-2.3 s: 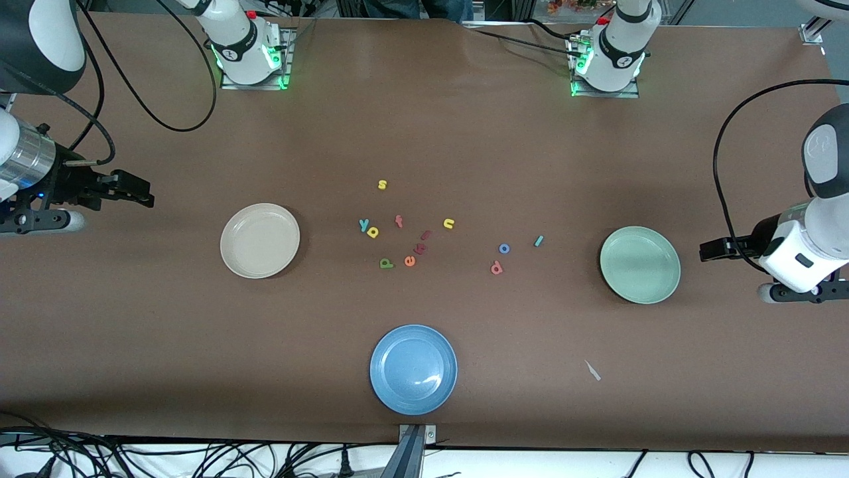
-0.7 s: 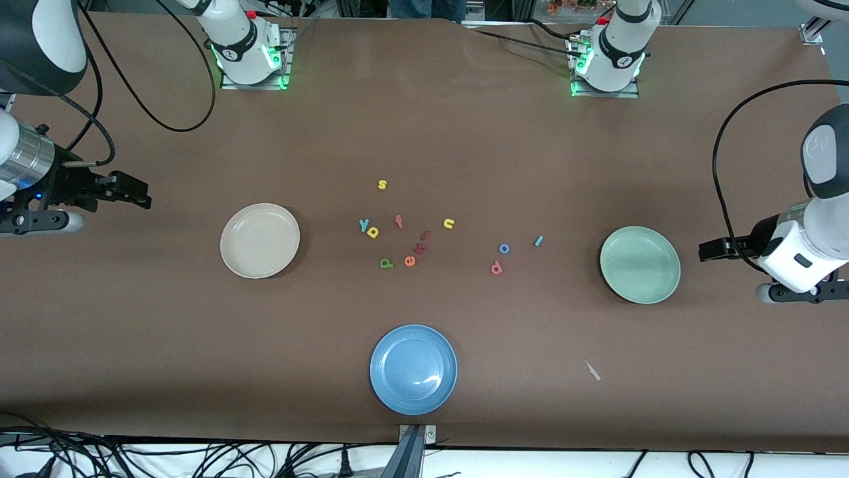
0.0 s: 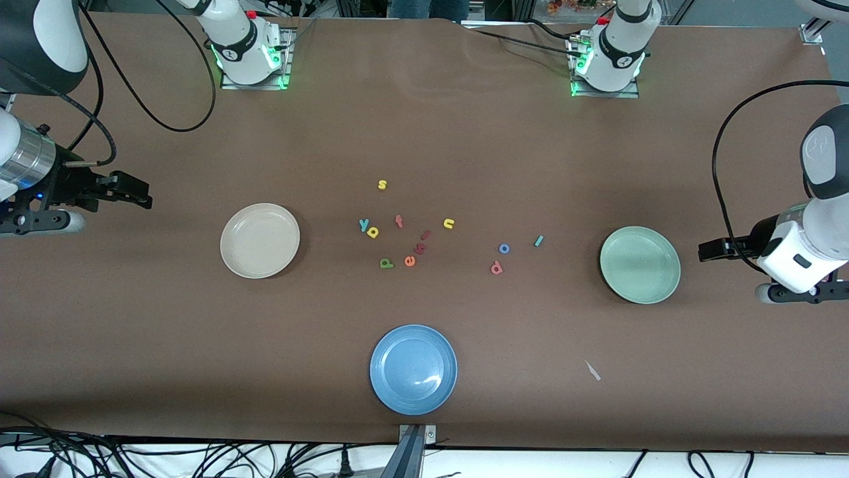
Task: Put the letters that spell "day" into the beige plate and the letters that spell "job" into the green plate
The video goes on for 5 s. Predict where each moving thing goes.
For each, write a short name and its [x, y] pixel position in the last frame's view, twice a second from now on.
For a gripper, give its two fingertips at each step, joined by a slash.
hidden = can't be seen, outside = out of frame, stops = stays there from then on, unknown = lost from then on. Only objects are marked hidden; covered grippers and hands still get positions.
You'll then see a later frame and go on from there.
robot's left gripper: [702, 256]/[749, 253] [675, 254]/[722, 253] [599, 242]/[640, 241] [536, 238]/[572, 236] [485, 238]/[517, 232] [487, 243]/[513, 240] [490, 246]/[514, 244] [497, 247]/[505, 246] [520, 260]/[529, 259] [626, 259]/[637, 257] [665, 257]/[675, 257]
robot's right gripper: [101, 207]/[150, 205] [102, 207]/[150, 205] [102, 208]/[150, 205] [104, 208]/[152, 205] [104, 208]/[153, 205] [104, 208]/[152, 205] [100, 208]/[148, 205] [112, 206]/[160, 202] [165, 218]/[211, 211] [273, 232]/[315, 232] [323, 225]/[360, 227]

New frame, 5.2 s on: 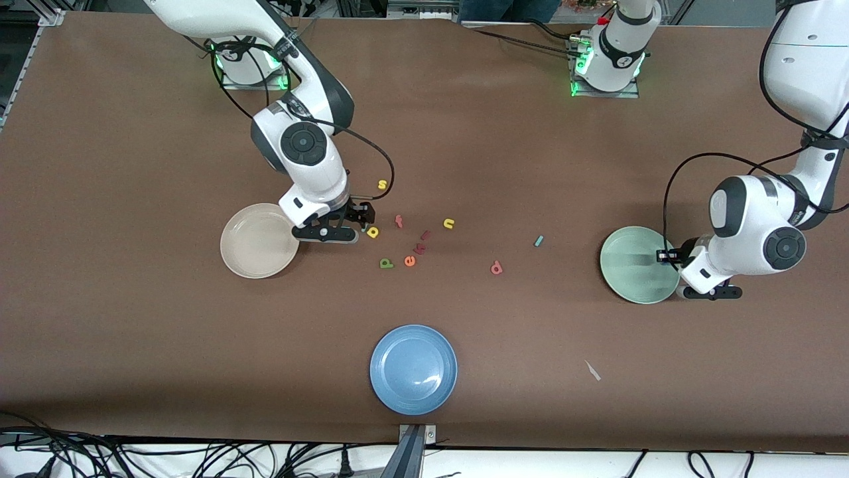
robot's left gripper: [659, 258]/[669, 258] [654, 268]/[686, 268] [580, 250]/[617, 254] [537, 240]/[570, 250] [522, 241]/[553, 254] [523, 240]/[552, 254] [520, 238]/[547, 251] [524, 237]/[548, 249] [540, 246]/[544, 247] [565, 267]/[568, 268] [638, 273]/[641, 273]
robot's right gripper: [325, 222]/[362, 224] [330, 219]/[366, 222] [337, 216]/[371, 220] [342, 214]/[376, 217] [344, 212]/[375, 214] [345, 213]/[373, 214] [345, 218]/[369, 219] [350, 220]/[365, 220] [348, 224]/[371, 225] stops

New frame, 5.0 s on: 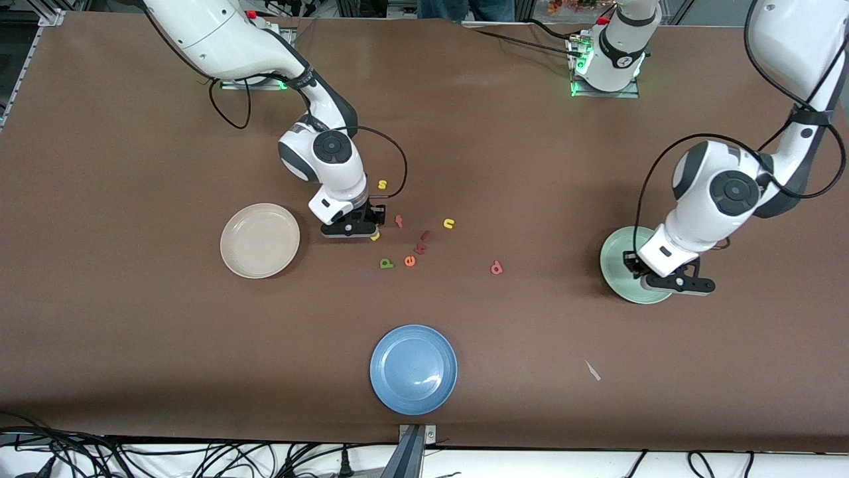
red letter b: [496, 267] [496, 267] [496, 267] [496, 267] hidden hidden hidden hidden hidden [617, 252] [617, 252]
robot's left gripper: [636, 274]/[639, 275] [643, 251]/[647, 251] [625, 256]/[652, 260] [531, 260]/[566, 251] [484, 270]/[512, 254] [487, 273]/[504, 263] [492, 274]/[500, 269] [556, 272]/[566, 268] [631, 253]/[641, 252] [619, 254]/[632, 253] [636, 266]/[675, 264]
robot's right gripper: [352, 227]/[373, 227] [358, 228]/[374, 228] [349, 229]/[364, 229] [332, 231]/[347, 230] [342, 225]/[365, 224] [350, 225]/[370, 224] [356, 226]/[369, 226] [358, 228]/[363, 228] [357, 230]/[361, 230] [316, 236]/[319, 236] [252, 237]/[256, 237]

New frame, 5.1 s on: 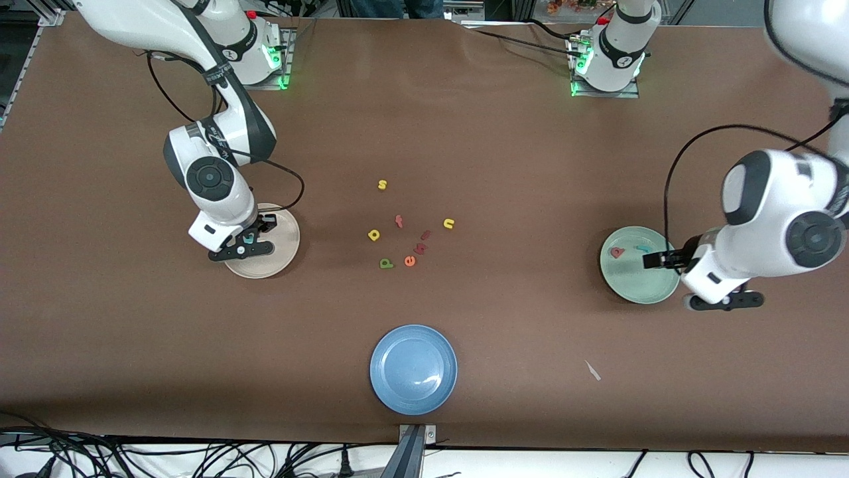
robot's left gripper: [648, 262]/[690, 259] [683, 243]/[731, 239] [685, 241]/[734, 239] [697, 228]/[746, 228] [701, 227]/[752, 231] [701, 227]/[754, 233] [711, 227]/[764, 231] stops
robot's right gripper: [249, 234]/[258, 233] [242, 232]/[276, 228] [282, 228]/[318, 224] [336, 231]/[370, 223] [346, 237]/[378, 225] [359, 237]/[389, 225] [363, 238]/[387, 227] [368, 236]/[382, 231] [357, 239]/[367, 235] [275, 247]/[285, 242] [249, 234]/[270, 225]

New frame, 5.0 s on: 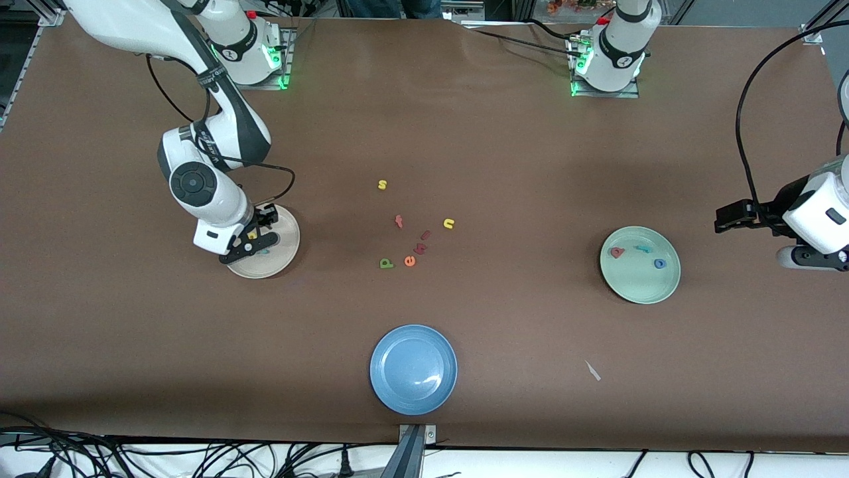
green letter d: [386, 263] [386, 263] [386, 263] hidden hidden hidden hidden hidden hidden hidden [271, 219]
robot's right gripper: [248, 234]/[269, 226] [298, 237]/[321, 228] [354, 263]/[377, 258] [381, 263]/[403, 259] [377, 266]/[399, 262] [380, 265]/[397, 263] [374, 266]/[388, 264] [309, 252]/[322, 249] [276, 212]/[289, 209] [251, 222]/[274, 216] [221, 230]/[260, 223]

